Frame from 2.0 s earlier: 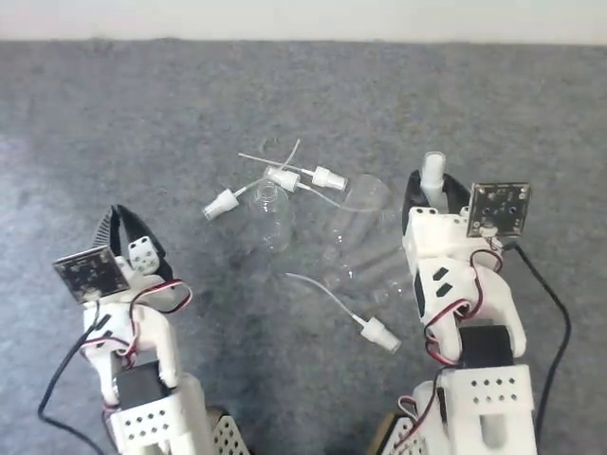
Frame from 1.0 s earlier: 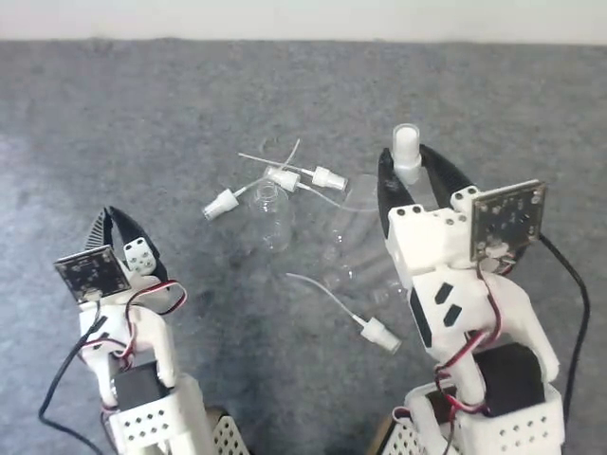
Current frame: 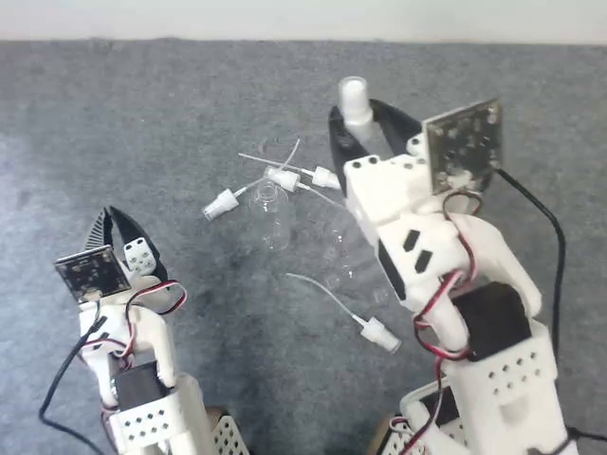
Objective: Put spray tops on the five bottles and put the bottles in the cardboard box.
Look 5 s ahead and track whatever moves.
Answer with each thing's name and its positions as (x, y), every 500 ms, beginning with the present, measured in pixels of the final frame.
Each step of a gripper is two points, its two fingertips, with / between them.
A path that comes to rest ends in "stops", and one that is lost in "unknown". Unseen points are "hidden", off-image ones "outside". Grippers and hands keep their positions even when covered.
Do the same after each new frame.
white spray top with tube: (359, 121) (326, 112) (305, 111) (300, 108) (289, 107) (276, 110) (269, 115) (269, 136) (267, 157) (264, 176) (264, 188)
right gripper: (335, 107)/(371, 100) (301, 99)/(333, 88) (281, 98)/(312, 90) (278, 93)/(310, 88) (268, 92)/(301, 86) (254, 95)/(286, 88) (248, 99)/(279, 91) (249, 123)/(278, 115) (248, 146)/(275, 137) (245, 167)/(271, 157) (245, 180)/(270, 170)

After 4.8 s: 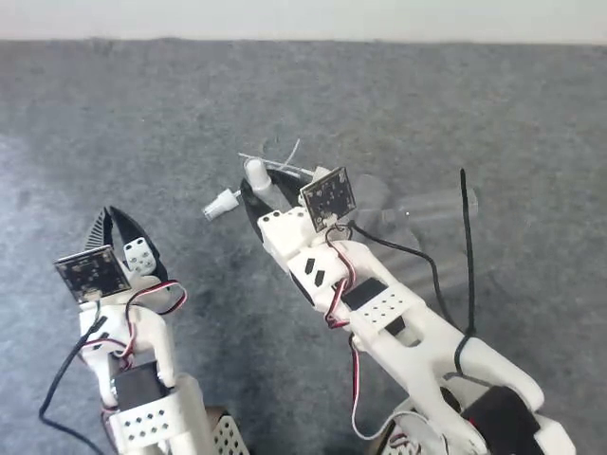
white spray top with tube: (262, 188) (267, 188) (271, 188) (276, 188) (275, 191) (276, 195) (276, 196) (275, 201) (274, 206) (273, 209) (269, 201)
clear plastic bottle: (272, 217) (272, 217) (272, 217) (272, 217) (273, 217) (278, 217) (279, 218) (279, 222) (278, 227) (277, 229) (274, 221)
right gripper: (243, 180)/(268, 170) (248, 179)/(273, 169) (254, 178)/(279, 169) (260, 177)/(284, 169) (259, 181)/(283, 173) (260, 188)/(286, 177) (259, 193)/(291, 174) (257, 198)/(298, 173) (256, 203)/(306, 174) (254, 206)/(311, 175) (248, 196)/(306, 165)

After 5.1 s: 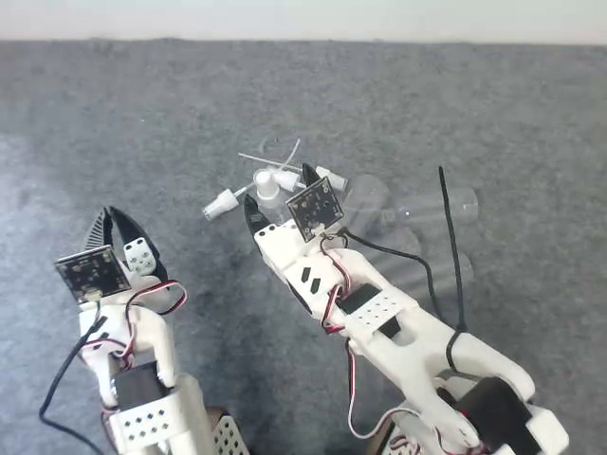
white spray top with tube: (268, 199) (270, 200) (270, 200) (265, 202) (264, 198) (296, 173) (359, 143) (427, 111) (433, 93) (427, 86) (426, 89)
clear plastic bottle: (273, 219) (273, 221) (273, 221) (271, 224) (270, 219) (300, 196) (358, 167) (422, 137) (427, 119) (422, 111) (422, 116)
right gripper: (247, 194)/(304, 163) (235, 209)/(292, 175) (244, 222)/(300, 190) (244, 216)/(298, 187) (242, 208)/(286, 184) (270, 182)/(313, 161) (331, 149)/(375, 136) (399, 115)/(443, 111) (407, 96)/(450, 95) (403, 88)/(446, 88) (403, 93)/(447, 93)

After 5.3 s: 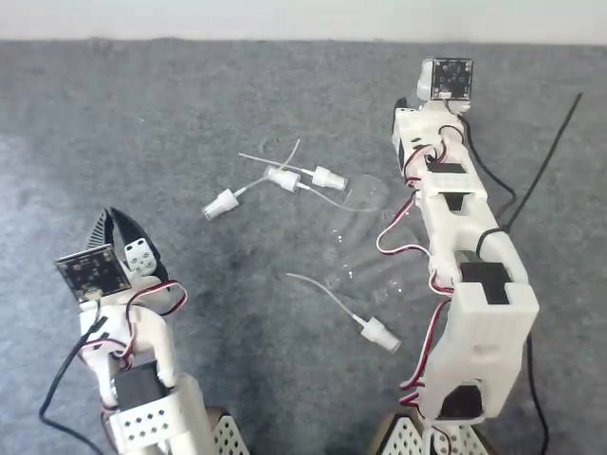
right gripper: (402, 98)/(448, 97) (404, 105)/(451, 103) (407, 112)/(455, 110) (412, 111)/(462, 110) (417, 108)/(471, 110) (422, 113)/(479, 115) (376, 176)/(431, 166) (345, 246)/(393, 226) (332, 311)/(373, 282) (333, 317)/(369, 289) (329, 310)/(364, 285)

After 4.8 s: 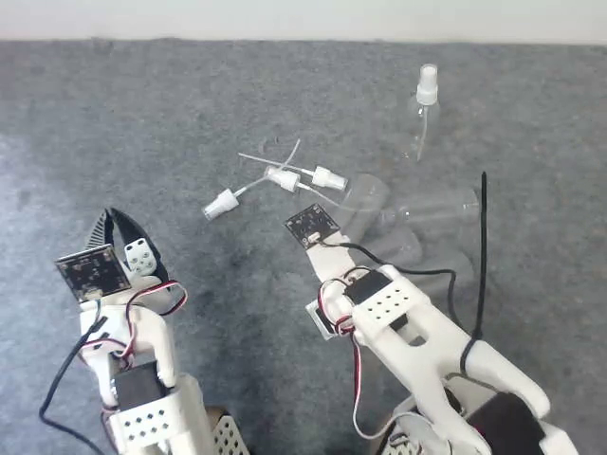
white spray top with tube: hidden (332, 341) (332, 341) (332, 341) (328, 324) (326, 318) (326, 318) (327, 319) (324, 312) (305, 275) (293, 236)
right gripper: (332, 318)/(365, 291) (325, 297)/(363, 276) (321, 309)/(356, 287) (320, 326)/(350, 302) (320, 302)/(351, 289) (312, 281)/(347, 268) (323, 322)/(355, 306) (324, 343)/(351, 326) (323, 340)/(343, 328) (299, 306)/(323, 300) (280, 273)/(304, 269)

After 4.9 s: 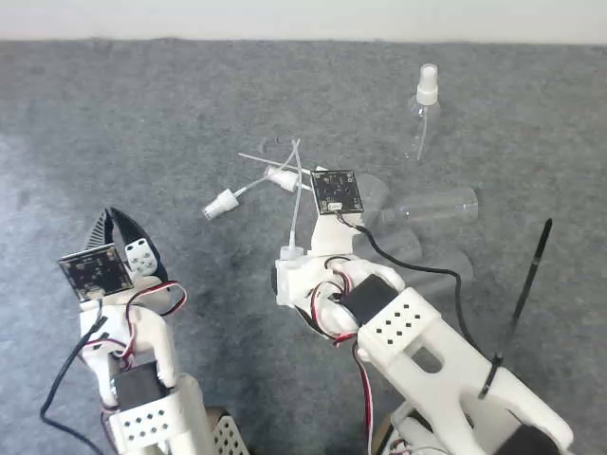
white spray top with tube: (293, 235) (295, 239) (297, 243) (299, 246) (298, 246) (297, 246) hidden (283, 257) (289, 263) (293, 266) (295, 266)
clear plastic bottle: (356, 215) (356, 215) (356, 215) (356, 215) (356, 215) (357, 217) (362, 223) stops
left gripper: (105, 209)/(111, 208) (105, 209)/(111, 208) (105, 209)/(111, 208) (105, 209)/(109, 208) (94, 212)/(99, 211) stops
right gripper: (279, 274)/(303, 272) (284, 270)/(307, 258) (289, 267)/(310, 245) (295, 266)/(312, 234) (293, 273)/(299, 239) (286, 273)/(286, 244) (277, 262)/(285, 239) (270, 250)/(284, 227) (267, 258)/(284, 231) (258, 261)/(276, 231) (252, 261)/(270, 229)

